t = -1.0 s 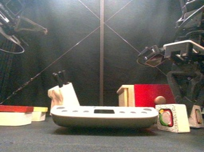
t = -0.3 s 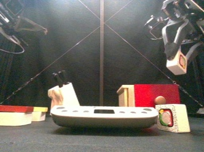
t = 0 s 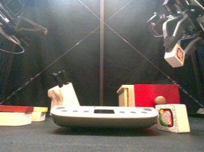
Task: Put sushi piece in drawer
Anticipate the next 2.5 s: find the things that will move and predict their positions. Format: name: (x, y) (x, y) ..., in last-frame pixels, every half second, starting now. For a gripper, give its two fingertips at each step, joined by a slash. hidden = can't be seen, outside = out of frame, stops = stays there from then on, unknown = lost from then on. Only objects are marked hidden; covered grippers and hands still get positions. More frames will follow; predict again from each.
small wooden sushi piece: (175, 56) (152, 55) (155, 73) (154, 77) (153, 82) hidden
right gripper: (168, 52)/(184, 56) (147, 51)/(160, 55) (149, 70)/(162, 73) (148, 74)/(161, 78) (148, 79)/(160, 82) (147, 79)/(157, 86)

